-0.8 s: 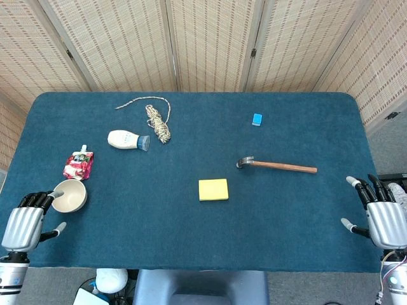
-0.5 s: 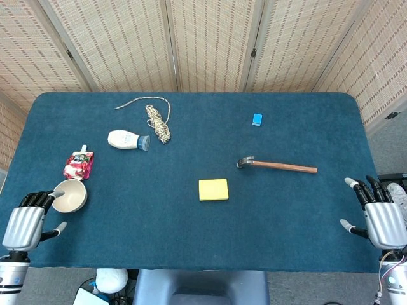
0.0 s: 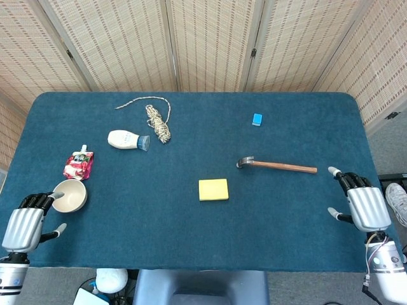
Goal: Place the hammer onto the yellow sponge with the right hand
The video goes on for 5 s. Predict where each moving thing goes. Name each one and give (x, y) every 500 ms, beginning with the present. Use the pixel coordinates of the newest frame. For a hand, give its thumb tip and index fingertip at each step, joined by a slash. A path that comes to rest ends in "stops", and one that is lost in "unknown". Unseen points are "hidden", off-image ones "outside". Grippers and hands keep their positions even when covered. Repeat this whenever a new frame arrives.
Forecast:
left robot hand: (65, 224)/(63, 194) (59, 229)/(56, 198) (60, 230)/(57, 200) (61, 231)/(58, 201) (62, 232)/(59, 203) (61, 232)/(59, 204) (59, 234)/(57, 206) (58, 235)/(56, 207) stops
right robot hand: (329, 209)/(329, 168) (297, 191)/(291, 158) (286, 183)/(279, 152) (277, 176)/(269, 148) (272, 176)/(265, 148) (264, 174)/(257, 150) (258, 171)/(251, 155) (261, 170)/(256, 157) (265, 169)/(262, 159) stops

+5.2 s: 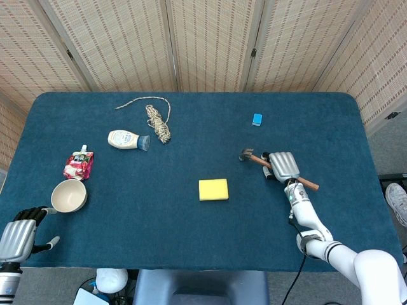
hammer with wooden handle: (277, 169) (274, 163) (260, 171) (261, 182) (257, 183) (256, 181) (256, 183) (257, 184) (263, 174) (256, 167) (250, 168)
right robot hand: (264, 168)/(263, 158) (257, 164)/(254, 156) (244, 174)/(239, 166) (244, 186)/(239, 177) (241, 186)/(236, 178) (239, 184)/(235, 176) (240, 186)/(236, 178) (241, 187)/(237, 179) (246, 176)/(244, 168) (242, 167)/(240, 159) (243, 170)/(241, 148)

